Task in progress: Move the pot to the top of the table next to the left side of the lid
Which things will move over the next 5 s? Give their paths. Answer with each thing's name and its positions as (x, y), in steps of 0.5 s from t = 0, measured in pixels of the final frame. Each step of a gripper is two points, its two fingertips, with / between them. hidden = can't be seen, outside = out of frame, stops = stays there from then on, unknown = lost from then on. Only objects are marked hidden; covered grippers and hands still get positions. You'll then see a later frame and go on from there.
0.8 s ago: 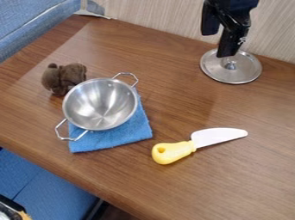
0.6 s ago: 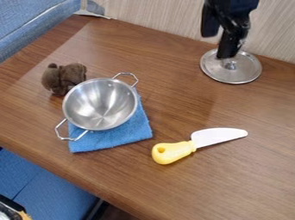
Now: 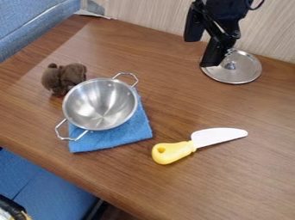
steel pot with two handles: (100, 104) (100, 104) (100, 104) (100, 104) (97, 102) (94, 99) (95, 97) (103, 88) (113, 56) (130, 38) (150, 36)
black robot gripper: (192, 40)/(208, 65) (164, 63)/(189, 90) (140, 85)/(166, 113) (123, 94)/(150, 123) (118, 105)/(135, 125) (113, 114)/(121, 125) (114, 112)/(121, 123) (119, 100)/(126, 111) (128, 65)/(135, 75) (145, 45)/(151, 54) (162, 41)/(168, 50)

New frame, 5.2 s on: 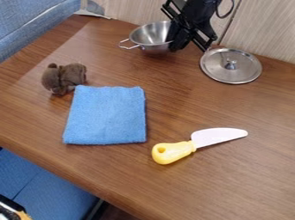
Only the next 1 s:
steel pot with two handles: (155, 37) (157, 41) (159, 43)
black robot gripper: (168, 42)/(173, 51) (166, 45)/(176, 58) (163, 46)/(180, 65)

